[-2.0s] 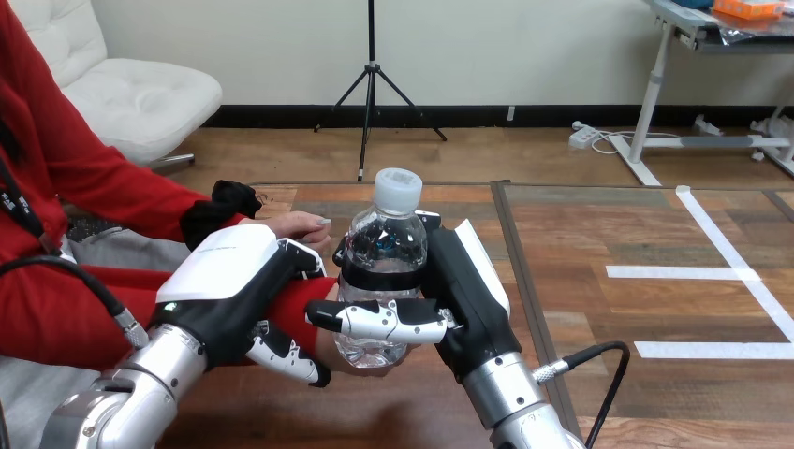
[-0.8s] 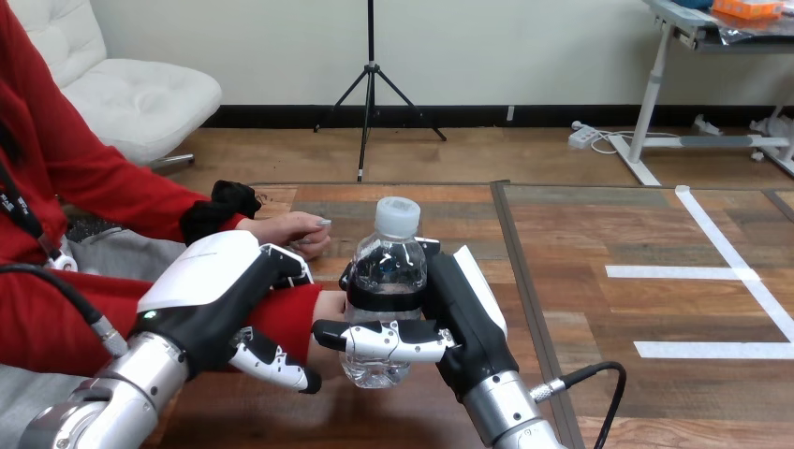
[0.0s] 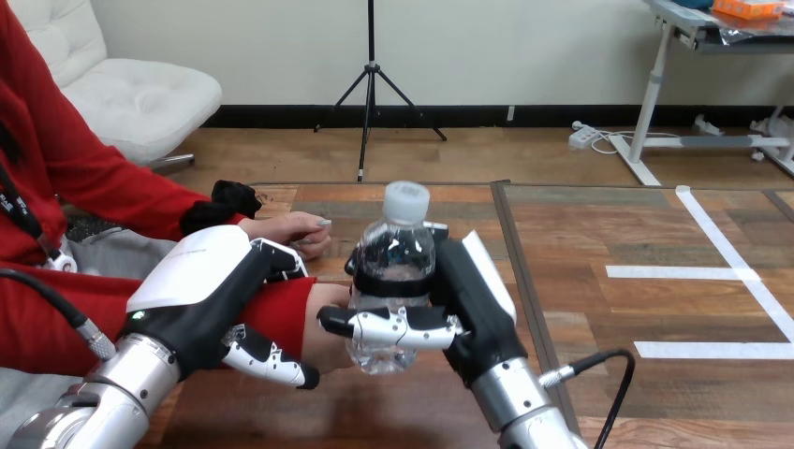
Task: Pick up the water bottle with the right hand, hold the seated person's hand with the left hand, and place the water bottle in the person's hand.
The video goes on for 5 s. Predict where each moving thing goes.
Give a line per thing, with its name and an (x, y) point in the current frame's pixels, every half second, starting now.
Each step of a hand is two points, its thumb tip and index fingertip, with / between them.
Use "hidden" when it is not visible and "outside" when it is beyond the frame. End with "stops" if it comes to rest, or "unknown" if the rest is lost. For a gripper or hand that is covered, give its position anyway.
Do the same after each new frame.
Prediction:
clear water bottle with black band: (392, 282) (393, 253) (391, 224) (387, 230) (383, 236) (380, 242) (384, 270) (388, 299) (385, 309) (377, 306) (377, 297)
left robot hand: (314, 380)/(304, 280) (319, 378)/(309, 277) (319, 378)/(306, 275) (318, 389)/(308, 285) (317, 399)/(310, 295) (316, 409)/(311, 305) (316, 411)/(312, 309) (316, 412)/(313, 314) (320, 402)/(316, 300) (323, 401)/(318, 295) (325, 398)/(320, 292)
right robot hand: (319, 316)/(349, 267) (315, 294)/(345, 238) (310, 272)/(340, 208) (309, 276)/(339, 215) (308, 280)/(337, 221) (306, 284)/(336, 227) (322, 312)/(344, 259) (337, 340)/(351, 291) (340, 349)/(347, 305) (337, 345)/(342, 303) (335, 339)/(340, 294)
person's right hand with ring: (388, 306)/(396, 344) (382, 304)/(396, 340) (383, 296)/(411, 330) (383, 306)/(415, 345) (383, 315)/(420, 360) (383, 324)/(424, 375) (393, 345)/(425, 376) (403, 366)/(426, 378) (409, 335)/(437, 367) (414, 322)/(445, 368) (419, 319)/(449, 365)

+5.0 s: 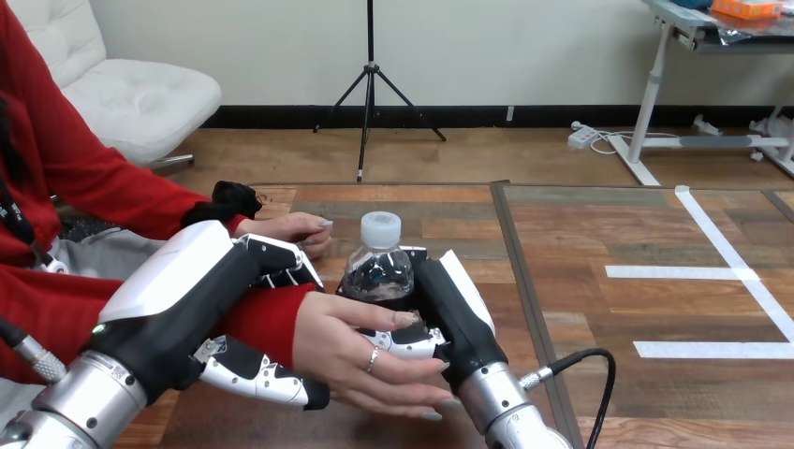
clear water bottle with black band: (377, 296) (375, 292) (381, 291) (407, 317) (437, 347) (448, 364) (449, 374) (451, 385) (445, 379) (436, 365) (427, 355)
left robot hand: (325, 398)/(320, 291) (327, 397)/(324, 289) (330, 400)/(326, 291) (336, 412)/(336, 302) (338, 416)/(340, 307) (339, 415)/(342, 306) (339, 411)/(343, 301) (339, 408)/(343, 296) (338, 404)/(343, 290) (336, 400)/(341, 285) (335, 397)/(339, 282)
right robot hand: (335, 339)/(340, 294) (334, 335)/(338, 287) (337, 338)/(343, 285) (361, 363)/(368, 307) (388, 402)/(395, 331) (390, 422)/(403, 346) (379, 433)/(400, 357) (368, 443)/(398, 367) (359, 437)/(391, 363) (352, 423)/(383, 350) (346, 412)/(376, 341)
person's right hand with ring: (419, 319)/(449, 365) (421, 323)/(451, 365) (422, 322)/(453, 371) (428, 336)/(464, 387) (424, 354)/(470, 414) (426, 350)/(465, 428) (431, 334)/(455, 436) (437, 319)/(445, 444) (434, 306)/(440, 430) (426, 295)/(438, 405) (418, 289)/(438, 387)

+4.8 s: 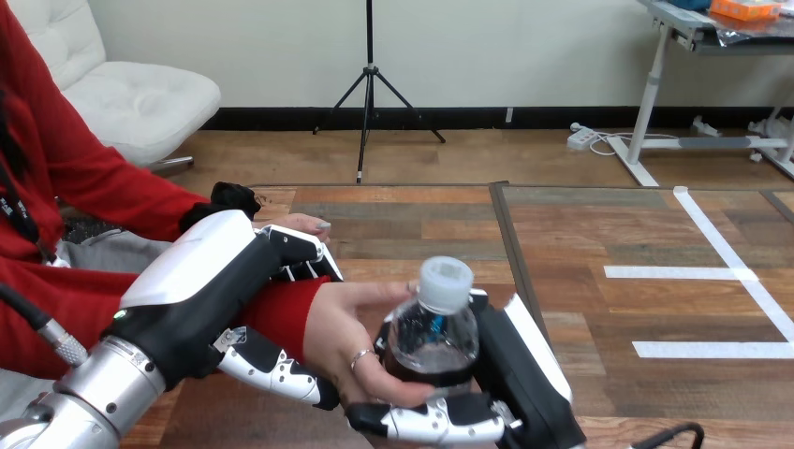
clear water bottle with black band: (431, 357) (422, 351) (414, 346) (407, 341) stops
left robot hand: (335, 398)/(340, 282) (334, 396)/(338, 282) (333, 394)/(335, 282) (332, 392)/(333, 283) (332, 392)/(331, 284) (331, 392)/(330, 284) (331, 392)/(331, 284) (333, 392)/(332, 283) (337, 393)/(335, 279) (337, 398)/(344, 268) (335, 404)/(356, 254)
right robot hand: (347, 416)/(378, 344) (343, 408)/(373, 338) (339, 400)/(367, 333) (336, 394)/(362, 329) (335, 394)/(362, 329) (335, 394)/(361, 329) (334, 395)/(354, 322) (334, 390)/(347, 296) (343, 377)/(356, 264) (354, 365)/(370, 248) (362, 357)/(378, 241)
person's right hand with ring: (422, 289)/(437, 392) (413, 289)/(440, 380) (404, 288)/(444, 369) (397, 288)/(446, 359) (396, 288)/(446, 357) (395, 288)/(445, 355) (397, 285)/(449, 355) (401, 285)/(453, 351) (404, 285)/(459, 340) (402, 286)/(460, 334) (397, 290)/(457, 331)

